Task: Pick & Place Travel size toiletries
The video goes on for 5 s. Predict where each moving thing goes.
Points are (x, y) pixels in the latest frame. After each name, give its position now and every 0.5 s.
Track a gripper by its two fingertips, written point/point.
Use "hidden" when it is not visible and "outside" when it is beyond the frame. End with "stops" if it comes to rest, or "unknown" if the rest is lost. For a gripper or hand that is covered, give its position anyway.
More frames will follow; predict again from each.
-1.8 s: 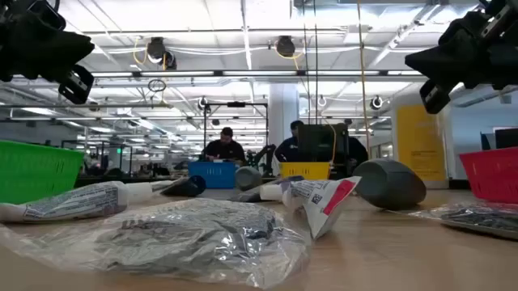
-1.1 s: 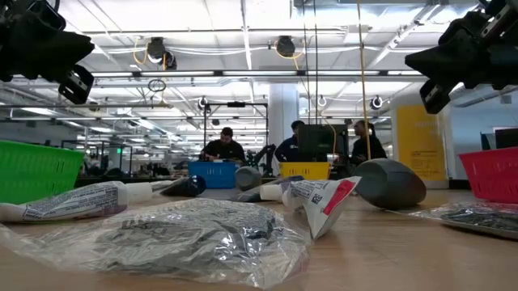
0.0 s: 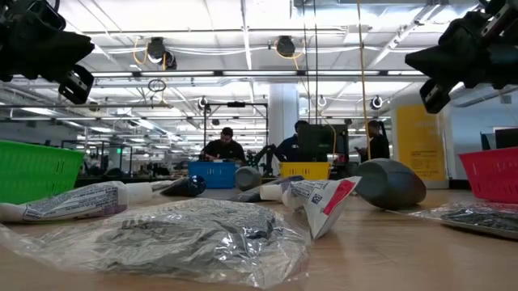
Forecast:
robot's left gripper: (90, 43)/(87, 40) (90, 43)/(87, 40) (91, 42)/(88, 39) (102, 0)/outside (115, 21)/(114, 17) (116, 12)/(115, 8) (130, 11)/(130, 8) (139, 23)/(139, 21) stops
robot's right gripper: (405, 83)/(405, 83) (397, 53)/(397, 53) (383, 20)/(383, 20) (348, 37)/(348, 37) (347, 80)/(347, 80) (352, 132)/(352, 132) (350, 160)/(363, 164) (351, 176)/(375, 180) (362, 196)/(387, 203) (351, 191)/(371, 199) (377, 207)/(383, 209)

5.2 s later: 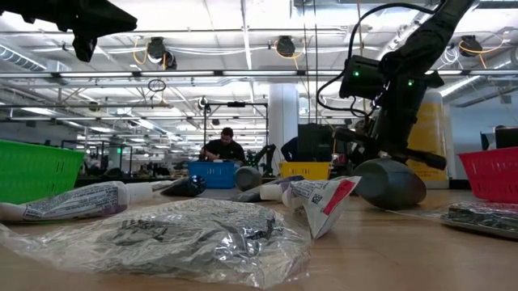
round grey pad in clear wrapper: hidden (375, 157) (380, 108) (420, 73) (493, 66) (509, 114) (510, 145) hidden hidden hidden hidden
robot's left gripper: (140, 25)/(140, 22) (141, 29)/(141, 26) (144, 28)/(144, 25) (155, 57)/(159, 40) (158, 56)/(164, 36) (158, 57)/(163, 38) (161, 68)/(166, 50) (166, 75)/(168, 57) (173, 75)/(172, 63) (201, 107)/(188, 102) (207, 169)/(183, 173)
robot's right gripper: (383, 210)/(384, 210) (360, 149)/(360, 149) (364, 82)/(364, 83) (392, 45)/(392, 45) (469, 54)/(469, 54) (508, 95)/(508, 95) (513, 129)/(516, 130) outside (414, 78)/(422, 87) (370, 48)/(375, 58) (369, 63)/(374, 72)

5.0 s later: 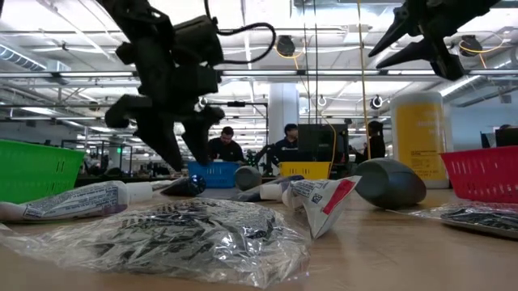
glossy dark blue tube: (185, 187) (182, 186) (180, 170) (160, 127) (57, 93) hidden hidden hidden hidden hidden hidden
robot's left gripper: (207, 169)/(183, 173) (202, 198)/(178, 203) (208, 180)/(198, 183) (192, 120)/(192, 114) (93, 108)/(103, 101) (57, 129)/(73, 124) (28, 164)/(55, 158) (15, 153)/(40, 145) (101, 108)/(115, 94) (138, 101)/(148, 88) (146, 101)/(156, 88)
robot's right gripper: (369, 63)/(374, 72) (369, 64)/(374, 73) (369, 64)/(374, 73) (360, 60)/(365, 69) (356, 64)/(361, 72) (334, 62)/(339, 71) (327, 69)/(331, 78) (313, 59)/(312, 70) (319, 120)/(313, 133) (329, 181)/(322, 189) (325, 202)/(321, 209)

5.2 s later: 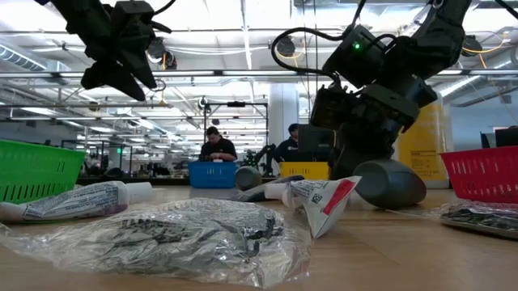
small white toothpaste tube: (301, 192) (292, 133) (282, 74) (276, 37) (274, 33) (272, 29) (271, 23) (261, 24) (264, 21) (264, 22) (250, 53)
robot's left gripper: (148, 101)/(156, 90) (151, 105)/(161, 94) (195, 69)/(202, 45) (232, 45)/(237, 14) (256, 35)/(258, 1) (257, 27)/(258, 4) (258, 16)/(257, 3) (257, 9)/outside (257, 8)/outside (257, 7)/outside (248, 32)/(248, 27)
robot's right gripper: (327, 203)/(325, 206) (315, 158)/(315, 158) (291, 84)/(291, 84) (280, 37)/(280, 37) (280, 40)/(280, 40) (279, 40)/(279, 40) (279, 35)/(279, 35) (270, 40)/(270, 40) (271, 35)/(271, 36) (271, 35)/(271, 36) (270, 44)/(274, 63)

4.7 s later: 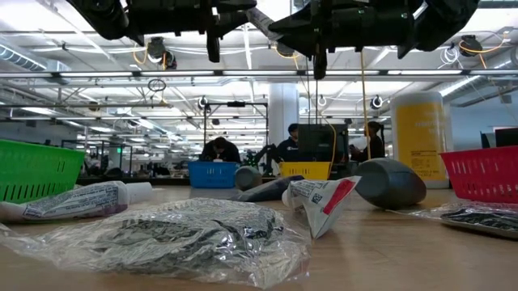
small white toothpaste tube: (264, 23) (241, 73) (218, 122) hidden hidden hidden hidden hidden hidden hidden hidden
dark grey-blue tube: (269, 190) (269, 190) (269, 190) (269, 190) (269, 190) (269, 190) (269, 190) (267, 190) (262, 190) (262, 190) (263, 176)
robot's left gripper: (257, 10)/(256, 5) (237, 57)/(237, 54) (215, 116)/(217, 114) (211, 129)/(216, 125) (213, 115)/(221, 106) (169, 97)/(176, 82) (147, 93)/(152, 77) stops
robot's right gripper: (270, 34)/(271, 41) (270, 46)/(274, 66) (270, 43)/(273, 64) (270, 46)/(273, 67) (270, 36)/(270, 59) (274, 54)/(272, 71) (290, 116)/(279, 124) (290, 186)/(277, 182) (289, 198)/(276, 193) (288, 196)/(277, 193) (292, 198)/(286, 198)

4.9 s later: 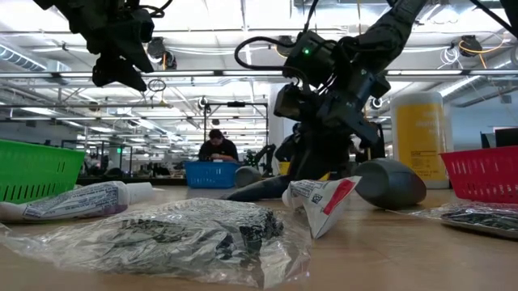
dark grey-blue tube: (262, 190) (264, 120) (267, 58) (272, 30) (264, 33) (258, 36) (258, 36) (244, 38) (171, 43) (71, 49) (10, 81)
robot's left gripper: (148, 91)/(153, 74) (150, 89)/(155, 72) (193, 43)/(200, 19) (207, 23)/(212, 1) (234, 32)/(238, 9) (238, 29)/(240, 14) (240, 20)/(240, 19) (234, 20)/(234, 20) (182, 34)/(182, 34) (84, 50)/(84, 50) (28, 87)/(28, 87)
robot's right gripper: (290, 197)/(284, 197) (280, 147)/(278, 151) (284, 64)/(288, 68) (277, 40)/(283, 45) (265, 46)/(271, 51) (266, 50)/(272, 54) (266, 50)/(272, 54) (265, 42)/(278, 52) (279, 34)/(290, 48) (282, 41)/(292, 53) (282, 40)/(292, 53)

